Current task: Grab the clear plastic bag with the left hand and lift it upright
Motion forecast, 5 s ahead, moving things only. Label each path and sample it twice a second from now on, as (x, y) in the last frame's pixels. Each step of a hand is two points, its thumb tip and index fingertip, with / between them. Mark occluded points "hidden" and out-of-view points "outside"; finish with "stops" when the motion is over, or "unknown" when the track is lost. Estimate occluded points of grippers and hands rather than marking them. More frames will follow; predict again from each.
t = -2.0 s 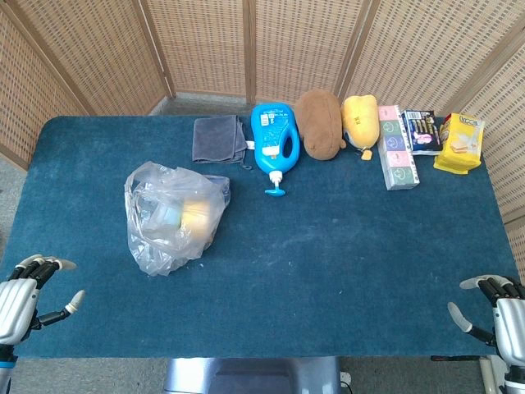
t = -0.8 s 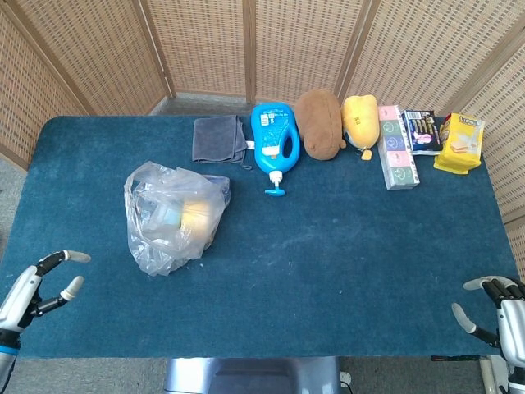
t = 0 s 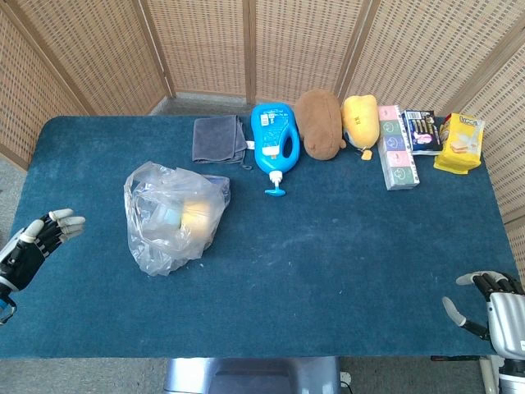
left robot hand: (42, 222)/(72, 212) (51, 198)/(85, 190) (68, 195)/(103, 188) (97, 191)/(131, 186) (118, 189)/(149, 187) (133, 193)/(163, 195) (144, 197)/(172, 200) (150, 188)/(180, 196) (158, 190)/(188, 197) (154, 202)/(182, 208) (146, 195)/(176, 197)
right robot hand: (444, 298)/(456, 282) (446, 298)/(459, 282) (445, 298)/(458, 282) (452, 301)/(465, 285) (456, 303)/(470, 286) (459, 304)/(472, 288) (461, 305)/(474, 289) stops

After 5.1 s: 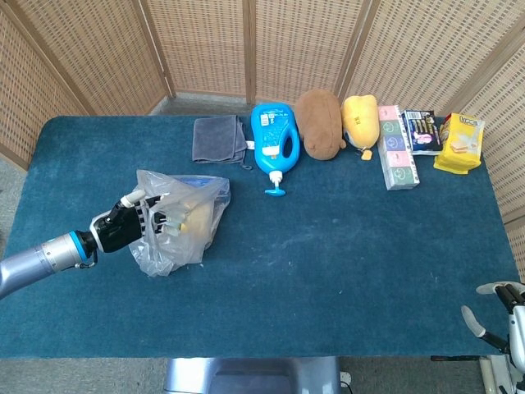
left robot hand: (144, 193)/(175, 195) (132, 185)/(166, 190) (131, 192)/(162, 198) (133, 211)/(161, 216) (124, 210)/(153, 215) (122, 220)/(149, 224) (118, 217)/(145, 223) (117, 225)/(143, 231) (125, 228)/(151, 234) (149, 235)/(174, 244) (161, 234)/(186, 246)

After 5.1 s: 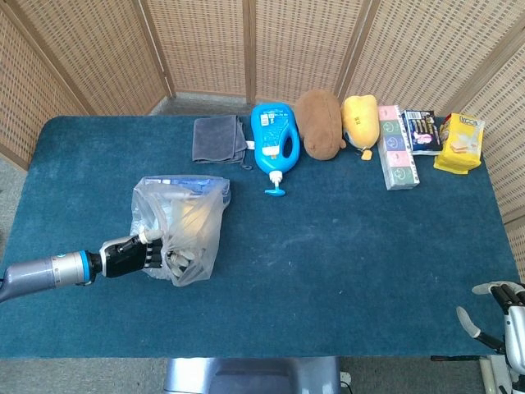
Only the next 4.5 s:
clear plastic bag with groceries: (180, 227) (180, 227) (180, 227) (179, 225) (178, 222) (176, 222) (176, 222) (177, 214) (178, 202) (180, 197)
left robot hand: (162, 233)/(187, 245) (168, 233)/(192, 245) (181, 237)/(206, 250) (176, 225)/(208, 240) (149, 200)/(189, 212) (129, 186)/(171, 195) (124, 180)/(170, 188) (124, 160)/(161, 162) (142, 138)/(157, 137) (158, 114)/(168, 112)

